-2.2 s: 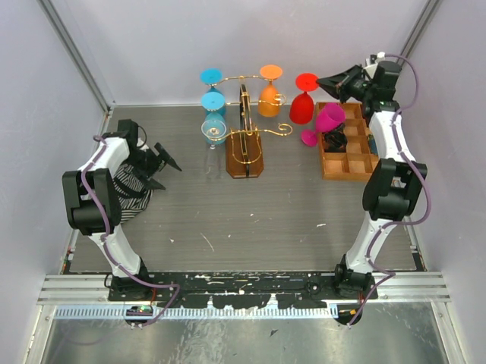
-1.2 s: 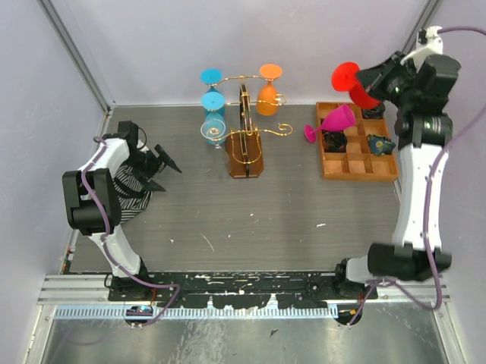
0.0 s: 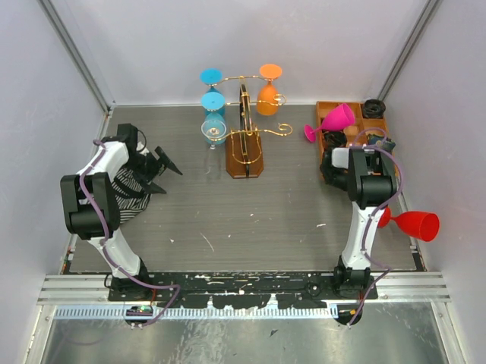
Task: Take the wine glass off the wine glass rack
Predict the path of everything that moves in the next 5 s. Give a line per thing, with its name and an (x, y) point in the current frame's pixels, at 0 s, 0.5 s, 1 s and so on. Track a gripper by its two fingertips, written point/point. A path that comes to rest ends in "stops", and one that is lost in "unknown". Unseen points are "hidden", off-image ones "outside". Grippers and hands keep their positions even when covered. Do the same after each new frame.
red wine glass: (412, 224) (398, 204) (386, 197) (378, 198) stops
pink wine glass: (333, 121) (333, 120) (333, 120) (333, 120) (333, 120) (333, 120) (333, 121) (333, 120) (333, 120) (323, 115) (316, 109)
wooden compartment tray: (357, 140) (357, 140) (357, 140) (357, 140) (357, 140) (357, 140) (357, 140) (357, 140) (358, 140) (369, 141) (369, 141)
robot's right gripper: (382, 207)/(382, 207) (368, 202)/(368, 202) (358, 205)/(362, 204) (319, 191)/(339, 193) (326, 136)/(346, 144) (335, 118)/(351, 124) (337, 113)/(353, 119) (339, 98)/(355, 104) (332, 105)/(332, 105) (316, 102)/(316, 102) (310, 98)/(310, 98)

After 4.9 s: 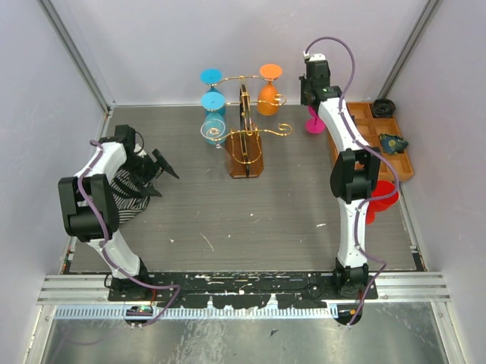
robot's left gripper: (161, 195)/(177, 178) (161, 195)/(177, 177) (161, 194)/(177, 177) (161, 193)/(177, 176) (161, 185)/(176, 166) stops
robot's right gripper: (309, 98)/(309, 98) (307, 102)/(311, 102) (300, 103)/(317, 103) (300, 66)/(312, 70) (284, 78)/(289, 83) (282, 70)/(286, 75) (280, 72)/(284, 77) (279, 71)/(281, 75) (276, 66)/(278, 70) stops

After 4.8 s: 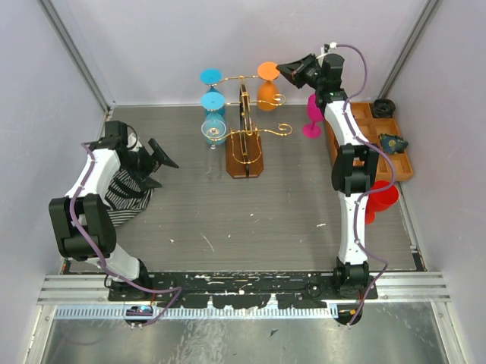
orange wine glass: (268, 87) (273, 88) (270, 84) (274, 77) (299, 72) (315, 47) (302, 93) (300, 163) (311, 177) (322, 191) (327, 191)
robot's left gripper: (161, 185)/(177, 167) (162, 186)/(177, 168) (162, 187)/(177, 169) (161, 187)/(177, 169) (160, 187)/(175, 168) (159, 187)/(175, 168) (158, 186)/(173, 168) (156, 190)/(172, 171) (156, 197)/(173, 179) stops
robot's right gripper: (276, 68)/(276, 68) (285, 71)/(285, 71) (276, 68)/(276, 68) (278, 57)/(278, 57) (307, 60)/(307, 60) (322, 23)/(322, 23) (287, 80)/(287, 80) (258, 165)/(258, 165) (270, 179)/(270, 179) (288, 192)/(288, 192) (297, 197)/(297, 197)

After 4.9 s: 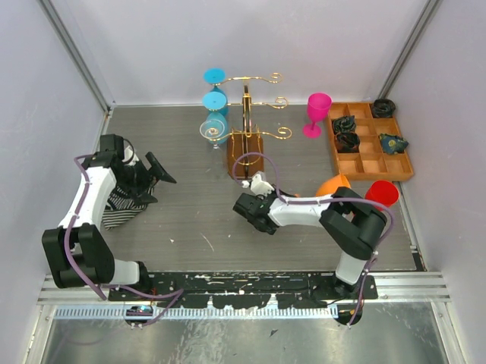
orange wine glass: (327, 192) (333, 185) (340, 179) (345, 177) (340, 178) stops
robot's left gripper: (157, 200)/(174, 182) (157, 200)/(174, 182) (157, 200)/(174, 182) (158, 200)/(175, 182) (158, 200)/(175, 182) (158, 201)/(175, 183) (158, 200)/(175, 182) (159, 200)/(175, 182) (160, 199)/(176, 181) (158, 191)/(174, 172) (160, 187)/(174, 168)
robot's right gripper: (296, 197)/(296, 197) (311, 196)/(311, 196) (319, 191)/(319, 191) (324, 190)/(326, 189) (321, 188)/(326, 186) (307, 185)/(314, 182) (291, 193)/(300, 190) (289, 208)/(298, 205) (238, 203)/(247, 199) (224, 135)/(236, 135) (225, 125)/(236, 125)

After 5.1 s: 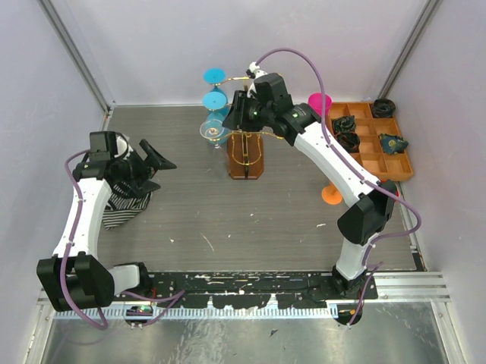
clear wine glass: (218, 150) (218, 150) (215, 150) (217, 145) (215, 149) (223, 154) (231, 152) (233, 145) (226, 136) (217, 138) (209, 156)
robot's right gripper: (223, 125)/(234, 125) (217, 124)/(227, 125) (216, 127)/(217, 128) (212, 127)/(213, 127) (211, 130)/(211, 130) (225, 133)/(225, 133) (236, 128)/(236, 129) (238, 121)/(238, 121) (231, 110)/(231, 110) (206, 116)/(207, 116) (197, 141)/(197, 141)

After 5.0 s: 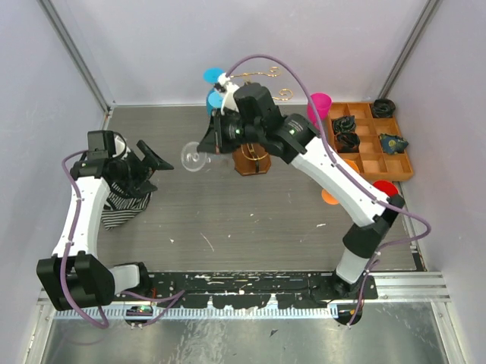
clear wine glass: (208, 158) (243, 205) (287, 192) (297, 190) (309, 190) (308, 185) (303, 180) (299, 178) (295, 179) (294, 180) (292, 183)
robot's right gripper: (199, 149)/(199, 148) (225, 207)/(225, 207) (252, 203)/(253, 202) (265, 203)/(265, 203) (278, 200)/(278, 200) (280, 194)/(280, 193) (279, 195)/(279, 195) (278, 196)/(278, 195) (276, 198)/(277, 196) (274, 199)/(276, 196) (269, 201)/(272, 197)

